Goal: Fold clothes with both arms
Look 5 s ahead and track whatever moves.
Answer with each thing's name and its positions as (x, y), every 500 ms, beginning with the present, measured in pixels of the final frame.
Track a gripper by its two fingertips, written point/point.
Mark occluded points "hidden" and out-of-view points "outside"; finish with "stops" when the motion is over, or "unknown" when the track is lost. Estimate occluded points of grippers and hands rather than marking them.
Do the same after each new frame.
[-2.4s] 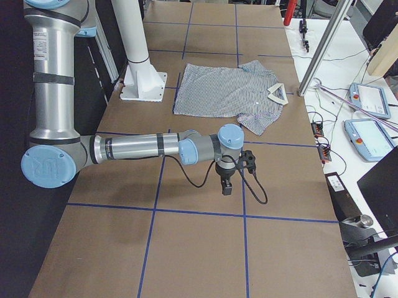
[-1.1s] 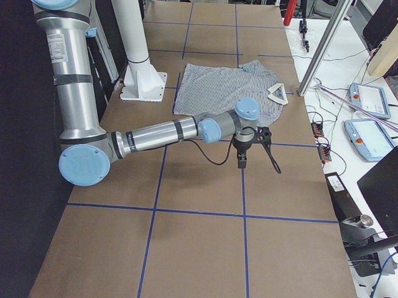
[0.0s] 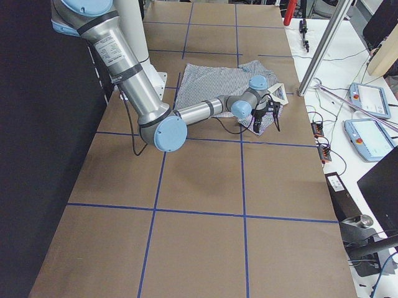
robot's left gripper: outside outside outside outside outside outside outside outside (230, 9)/(226, 11) (242, 27)/(240, 30) (249, 43)/(249, 48)
robot's right gripper: (260, 122)/(257, 132) (264, 127)/(261, 136) (261, 129)/(259, 137) (259, 133)/(258, 137) (259, 125)/(259, 125) (251, 105)/(251, 105) (254, 102)/(254, 102) (258, 101)/(258, 101) (260, 91)/(257, 100) (250, 91)/(245, 105) (238, 97)/(233, 112)

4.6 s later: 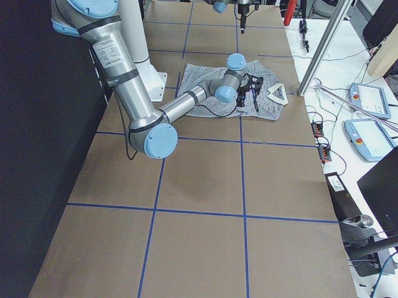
robot's left gripper: (244, 31)/(242, 35) (250, 46)/(250, 50) (256, 52)/(257, 57) (257, 57)/(258, 63) (257, 60)/(257, 64) (256, 61)/(257, 64) (256, 61)/(256, 64) (256, 62)/(256, 64) (258, 62)/(258, 62) (255, 71)/(255, 71) (256, 76)/(256, 76)
robot's right gripper: (247, 92)/(243, 106) (238, 98)/(233, 113) (237, 100)/(232, 115) stops

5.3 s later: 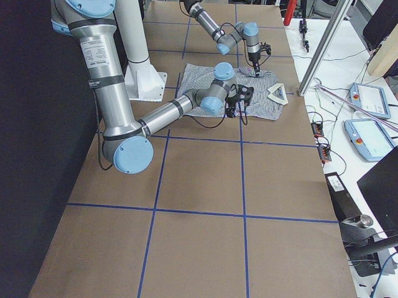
robot's left gripper: (257, 77)/(257, 77) (258, 79)/(258, 79) (256, 76)/(257, 79) (246, 67)/(247, 70) (234, 60)/(235, 61) (232, 61)/(234, 62) (232, 61)/(233, 62) (232, 61)/(233, 62) (228, 60)/(230, 61) (203, 59)/(205, 61) (189, 62)/(190, 66)
robot's right gripper: (239, 102)/(234, 116) (239, 101)/(234, 115) (238, 95)/(233, 109) (214, 91)/(208, 104) (188, 98)/(181, 109) (181, 103)/(174, 113) (180, 107)/(174, 115) (176, 112)/(175, 113) (176, 107)/(175, 107) stops

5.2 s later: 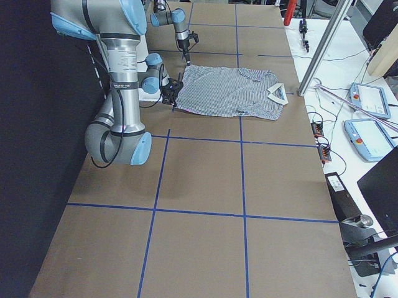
striped polo shirt: (228, 92) (228, 92) (225, 91) (224, 91) (232, 92) (239, 93) (242, 93) (245, 93) stops
robot's left gripper: (188, 63)/(189, 67) (188, 65)/(189, 67) (182, 65)/(182, 65) (175, 60)/(175, 60) (200, 58)/(201, 58) (233, 59)/(233, 60) (247, 59)/(247, 59) (254, 62)/(254, 62) (256, 64)/(256, 64) (255, 64)/(256, 65) (253, 62)/(255, 64)
robot's right gripper: (176, 106)/(175, 107) (176, 107)/(176, 107) (174, 105)/(174, 106) (172, 100)/(171, 101) (195, 94)/(195, 94) (229, 99)/(229, 99) (254, 105)/(253, 105) (265, 110)/(264, 110) (266, 111)/(266, 111) (266, 108)/(264, 111) (247, 110)/(244, 115)

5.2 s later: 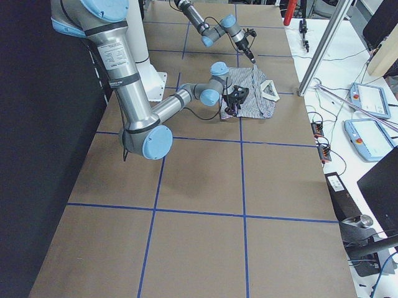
striped polo shirt: (246, 92) (246, 92) (246, 93) (246, 93) (245, 93) (230, 98) (212, 104) (200, 109) stops
robot's left gripper: (253, 62)/(254, 64) (253, 63)/(254, 64) (252, 63)/(254, 64) (252, 62)/(254, 64) (252, 62)/(254, 64) (252, 62)/(254, 63) (249, 62)/(251, 63) (233, 63)/(234, 63) (209, 70)/(211, 71) (200, 76)/(202, 79) (201, 77)/(203, 80)
robot's right gripper: (239, 110)/(236, 116) (230, 111)/(225, 118) (227, 113)/(222, 120) (225, 115)/(222, 120) (222, 117)/(222, 117) (195, 118)/(195, 118) (163, 109)/(163, 109) (160, 102)/(156, 108) (178, 100)/(170, 112) (194, 107)/(185, 119) (196, 108)/(187, 120)

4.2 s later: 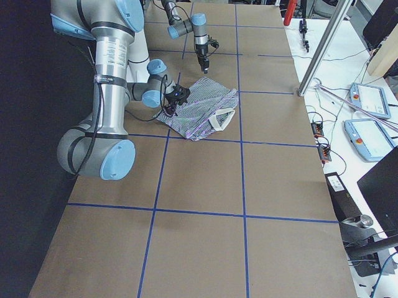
striped polo shirt: (200, 109) (200, 109) (201, 108) (204, 105) (207, 103) (212, 99) (224, 91) (226, 90) (228, 89) stops
robot's left gripper: (203, 73)/(206, 75) (200, 77)/(202, 79) (201, 77)/(204, 80) (202, 78)/(204, 80) (206, 76)/(206, 76) (226, 66)/(227, 66) (256, 69)/(256, 69) (265, 66)/(265, 66) (254, 57)/(255, 58) stops
robot's right gripper: (186, 104)/(177, 116) (195, 108)/(187, 119) (196, 108)/(187, 120) (196, 109)/(187, 120) (195, 108)/(187, 120) (197, 104)/(188, 116) (200, 100)/(192, 112) (201, 94)/(193, 107) (204, 86)/(198, 97) (202, 84)/(198, 94) (197, 87)/(196, 95)

